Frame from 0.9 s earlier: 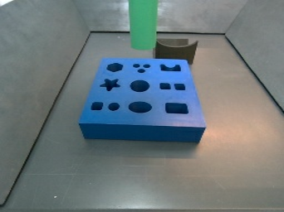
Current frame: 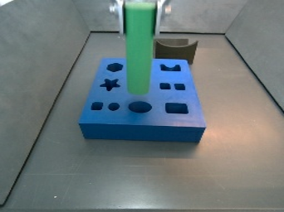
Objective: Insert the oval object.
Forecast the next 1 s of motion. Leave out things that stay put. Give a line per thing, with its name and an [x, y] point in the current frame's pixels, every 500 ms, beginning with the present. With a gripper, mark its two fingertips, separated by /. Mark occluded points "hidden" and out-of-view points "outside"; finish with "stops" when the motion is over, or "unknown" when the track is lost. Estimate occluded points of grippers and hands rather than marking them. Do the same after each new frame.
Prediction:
green oval peg: [139, 47] [140, 62] [139, 70]
robot gripper: [123, 35]/[156, 36] [123, 50]/[156, 52] [123, 59]/[155, 61]

